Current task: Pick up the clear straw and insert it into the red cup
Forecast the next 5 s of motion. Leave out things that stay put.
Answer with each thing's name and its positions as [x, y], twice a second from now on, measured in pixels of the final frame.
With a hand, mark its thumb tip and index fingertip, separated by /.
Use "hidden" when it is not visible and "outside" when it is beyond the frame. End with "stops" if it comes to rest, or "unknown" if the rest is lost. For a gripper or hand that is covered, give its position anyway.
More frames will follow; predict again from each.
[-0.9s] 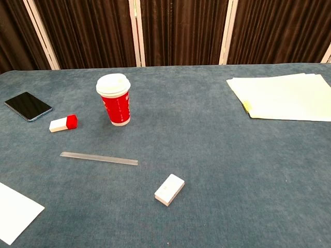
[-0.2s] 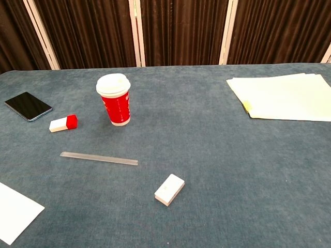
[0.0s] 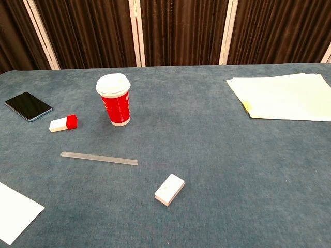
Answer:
clear straw: [99, 158] [99, 158] [99, 158] [99, 158] [99, 158] [99, 158] [99, 158] [101, 156] [99, 134] [116, 70] [122, 17]
left robot hand: outside outside [50, 137]/[56, 124] [85, 154]/[91, 143] [99, 158]/[103, 148] [105, 161]/[109, 151] [110, 165]/[113, 156] [111, 162]/[113, 158] [109, 139]/[112, 135] [121, 68]/[123, 63] [127, 6]/[128, 2]

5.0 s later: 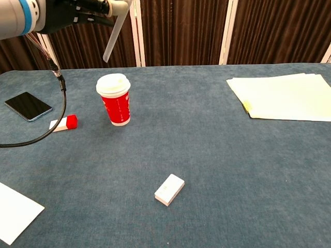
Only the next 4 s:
clear straw: [122, 17] [117, 18] [113, 20] [113, 27] [119, 35] [122, 41] [124, 60] [122, 78] [121, 88]
left robot hand: [127, 6]/[128, 2] [120, 7]/[121, 2] [115, 9]/[117, 4] [114, 19]/[115, 14] [121, 27]/[121, 22] [124, 34]/[124, 28] [123, 46]/[124, 39] [100, 51]/[105, 35] [86, 55]/[94, 33]

